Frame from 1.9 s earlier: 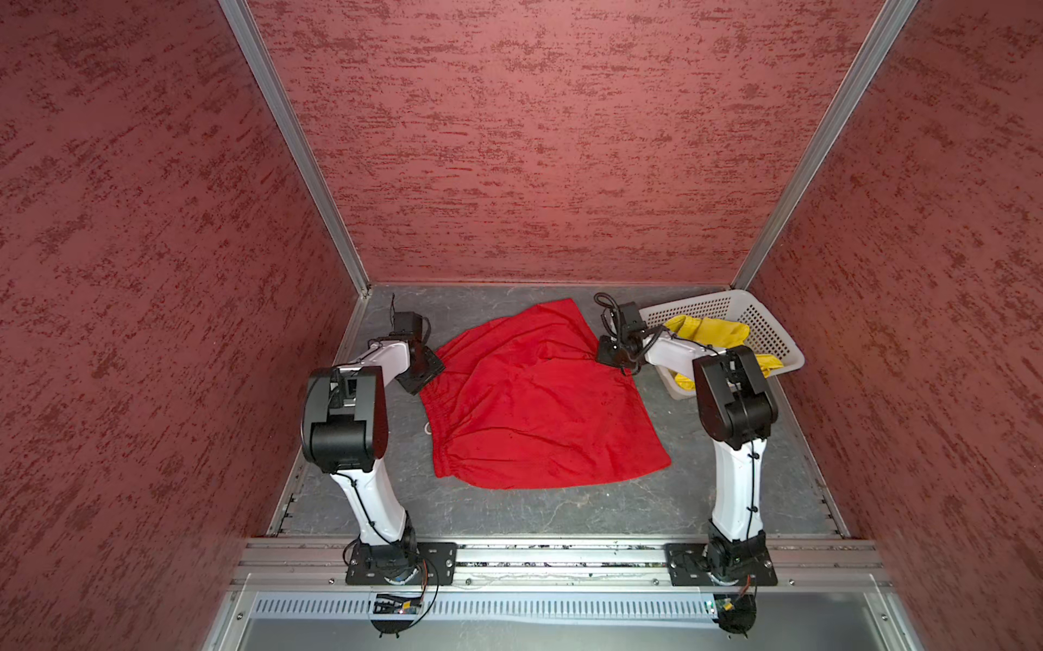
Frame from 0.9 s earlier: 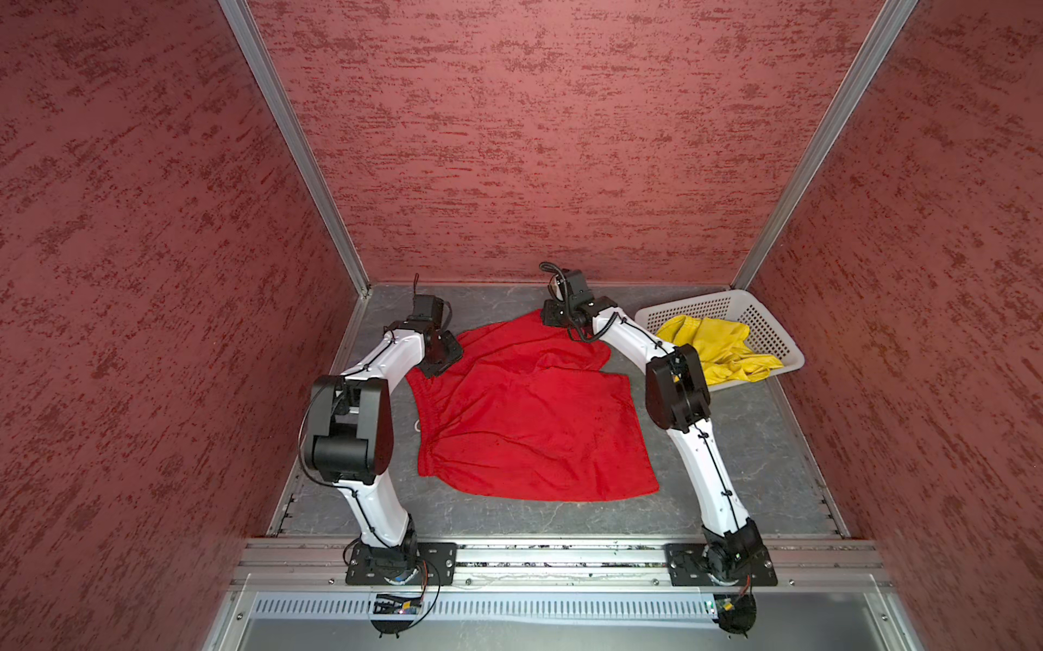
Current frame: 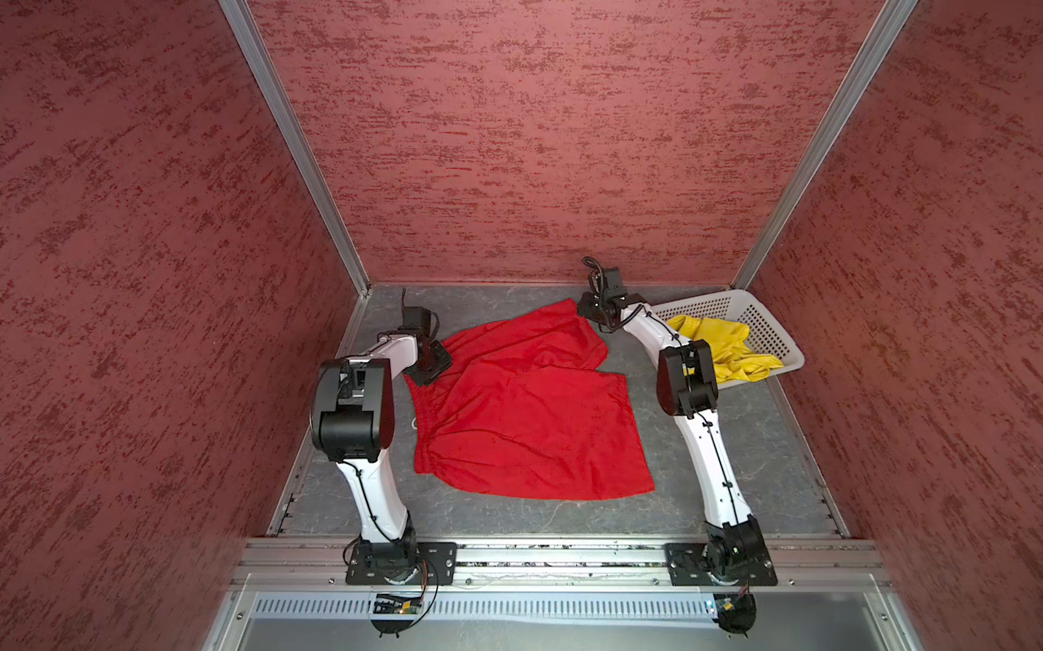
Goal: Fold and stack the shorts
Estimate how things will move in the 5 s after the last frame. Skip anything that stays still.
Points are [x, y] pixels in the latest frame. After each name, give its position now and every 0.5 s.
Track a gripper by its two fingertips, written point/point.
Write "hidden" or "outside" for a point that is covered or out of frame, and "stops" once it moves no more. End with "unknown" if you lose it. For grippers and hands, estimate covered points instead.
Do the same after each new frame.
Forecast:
red shorts: [528, 409] [528, 409] [528, 409] [536, 409] [537, 409] [537, 410] [536, 410] [536, 410] [540, 404] [538, 357] [532, 282]
robot's left gripper: [434, 376]/[446, 366] [429, 358]/[453, 339] [421, 413]/[446, 393] [415, 428]/[436, 409] [415, 424]/[437, 405] [406, 400]/[431, 375] [412, 380]/[434, 357] [419, 375]/[437, 355] [437, 362]/[437, 362] [428, 279]/[428, 279] [386, 199]/[386, 199]
robot's right gripper: [579, 306]/[593, 311] [577, 309]/[600, 315] [589, 357]/[609, 361] [609, 360]/[609, 360] [608, 361]/[626, 365] [599, 342]/[626, 345] [583, 302]/[606, 304] [574, 304]/[593, 307] [576, 310]/[577, 310] [598, 262]/[599, 262] [641, 162]/[641, 163]

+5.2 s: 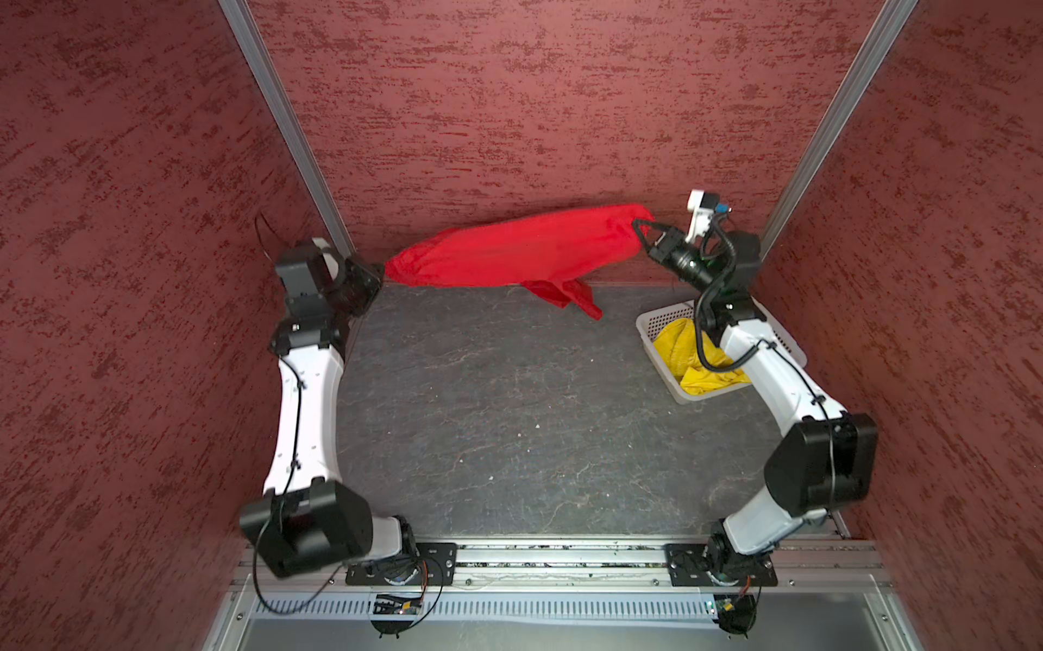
red shorts: [530, 252] [517, 399] [521, 417] [524, 412] [536, 396] [543, 387] [543, 387] [544, 387] [544, 390] [544, 401] [539, 408]
robot's left gripper: [382, 265]/[382, 265] [409, 418]/[415, 409] [407, 433]/[423, 406] [440, 416]/[455, 400] [474, 345]/[488, 334] [457, 329]/[474, 313] [434, 353]/[447, 340] [442, 364]/[450, 355] [446, 367]/[446, 366] [435, 462]/[435, 461] [410, 467]/[424, 452]
robot's right gripper: [635, 220]/[635, 220] [627, 398]/[629, 399] [648, 376]/[664, 385] [562, 359]/[581, 362] [549, 329]/[567, 333] [571, 301]/[587, 308] [561, 304]/[580, 309] [589, 368]/[611, 372] [605, 385]/[628, 391] [618, 417]/[646, 427] [647, 439]/[665, 447]

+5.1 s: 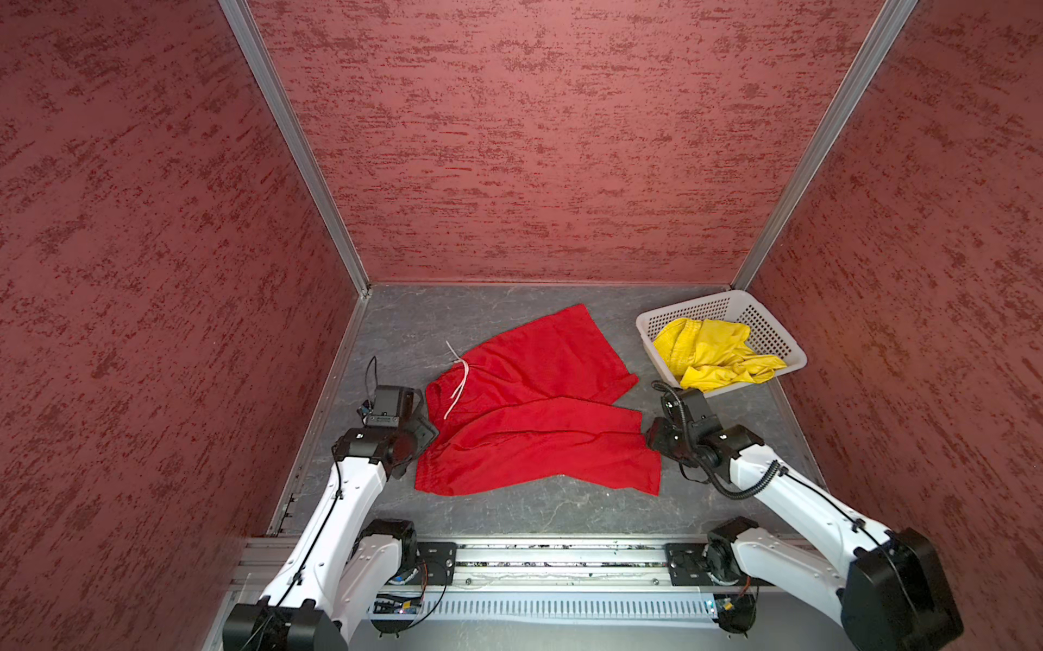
red shorts: [538, 409] [538, 407] [538, 406] [528, 389] [521, 376] [520, 374] [525, 369] [534, 361] stops
robot's left gripper: [405, 457]/[428, 431] [426, 405]/[447, 384] [449, 375]/[451, 374] [430, 350]/[430, 350] [428, 336]/[434, 319] [421, 346]/[439, 323] [430, 433]/[456, 408] [441, 422]/[442, 421] [439, 444]/[456, 426] [433, 428]/[454, 403] [449, 406]/[452, 401]
robot's right gripper: [646, 435]/[668, 445] [613, 370]/[633, 376] [596, 358]/[615, 362] [609, 367]/[624, 372] [611, 356]/[627, 363] [594, 378]/[618, 385] [595, 383]/[598, 384] [618, 331]/[619, 331] [611, 341]/[627, 347] [619, 382]/[642, 391] [627, 402]/[628, 403]

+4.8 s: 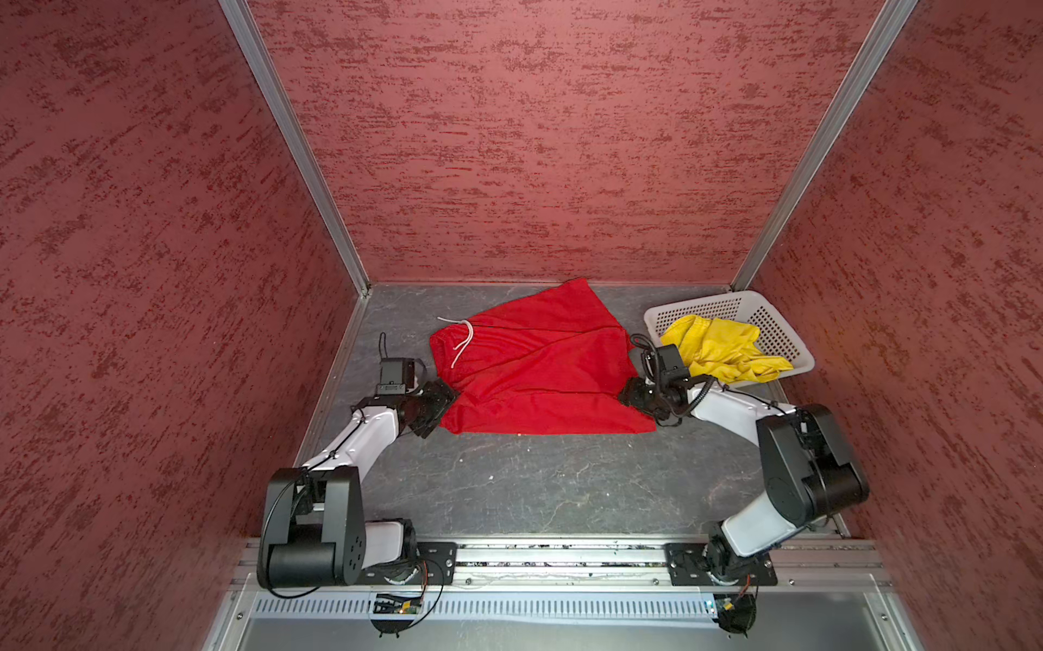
red shorts: [541, 366] [539, 365] [537, 382] [533, 391] [533, 392] [535, 394] [539, 399] [546, 392] [546, 380] [536, 368] [536, 366]
robot's left gripper: [440, 418]/[458, 394] [446, 400]/[446, 399] [444, 445]/[444, 445] [446, 473]/[446, 472] [445, 475]/[446, 474] [445, 461]/[445, 461] [451, 471]/[451, 471] [445, 435]/[446, 435] [431, 393]/[431, 393] [425, 398]/[429, 386] [410, 377]/[425, 351]
robot's right gripper: [620, 396]/[641, 405] [637, 391]/[637, 391] [643, 424]/[655, 432] [638, 410]/[657, 421] [622, 410]/[634, 414] [647, 397]/[647, 397] [675, 446]/[675, 446] [670, 378]/[670, 378] [623, 309]/[623, 309] [587, 284]/[588, 285] [590, 286]/[602, 291]

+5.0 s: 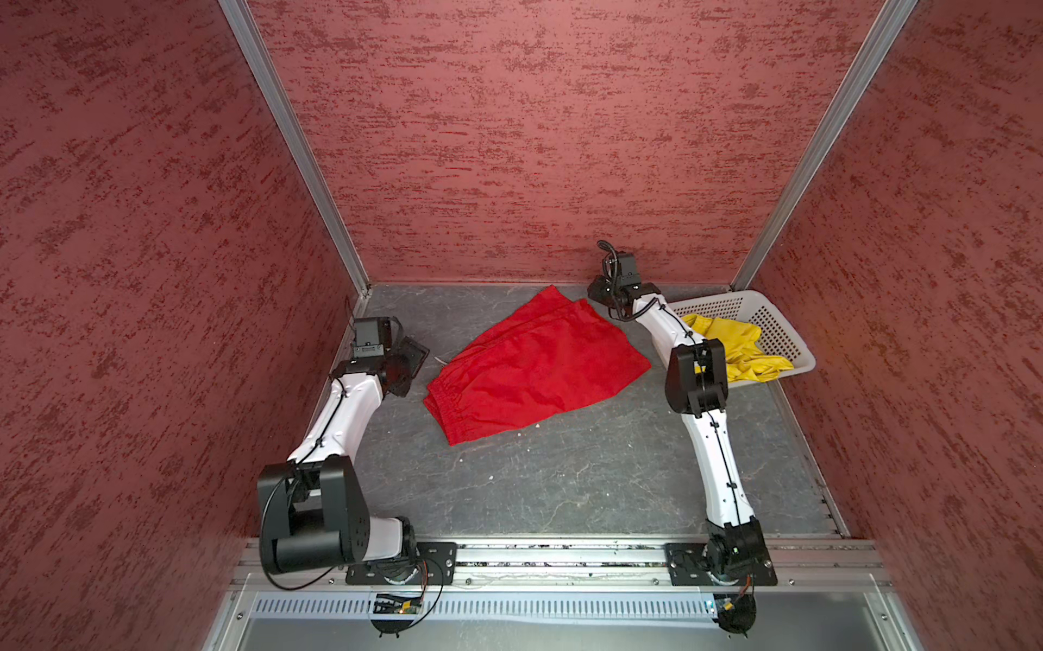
robot's left gripper: [410, 377]/[425, 351] [426, 432]/[446, 397] [441, 409]/[451, 391] [439, 359]/[445, 349] [419, 351]/[442, 323] [424, 356]/[450, 330] [423, 352]/[449, 327] [404, 335]/[431, 309] [409, 341]/[435, 319] [416, 329]/[434, 315] [424, 330]/[424, 330]
robot's right gripper: [590, 286]/[602, 291] [553, 306]/[568, 307] [528, 376]/[541, 374] [487, 425]/[503, 421] [552, 337]/[571, 337] [566, 387]/[585, 386] [539, 419]/[558, 415] [590, 334]/[610, 338] [596, 336]/[614, 342] [602, 332]/[602, 332] [602, 316]/[607, 318]

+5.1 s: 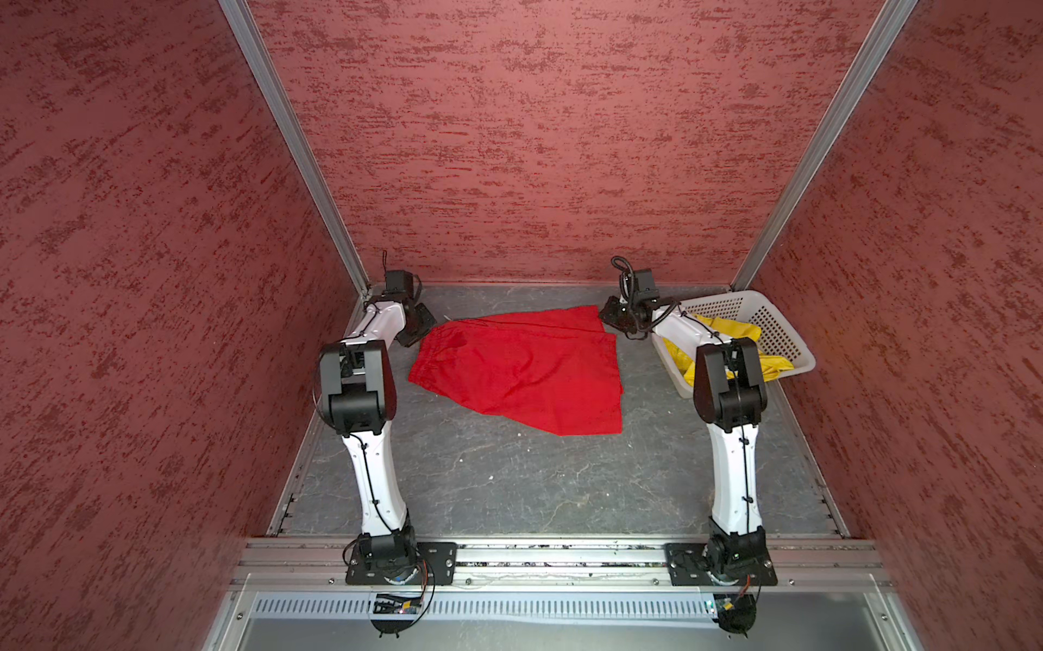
red shorts: [528, 366] [530, 366] [533, 366] [534, 355] [536, 345] stops
robot's left gripper: [424, 331]/[424, 331] [416, 336]/[435, 322] [430, 335]/[430, 335] [425, 338]/[425, 338] [422, 337]/[422, 337] [423, 345]/[423, 344] [413, 363]/[425, 347] [415, 374]/[436, 346] [436, 369]/[446, 355] [438, 359]/[439, 358] [434, 364]/[435, 364]
robot's right gripper: [603, 314]/[611, 318] [610, 327]/[626, 332] [608, 333]/[609, 334] [613, 315]/[613, 315] [609, 266]/[610, 266] [594, 294]/[596, 295] [585, 290]/[602, 296] [553, 307]/[561, 307] [526, 359]/[529, 359] [522, 365]/[527, 365] [498, 378]/[520, 363]

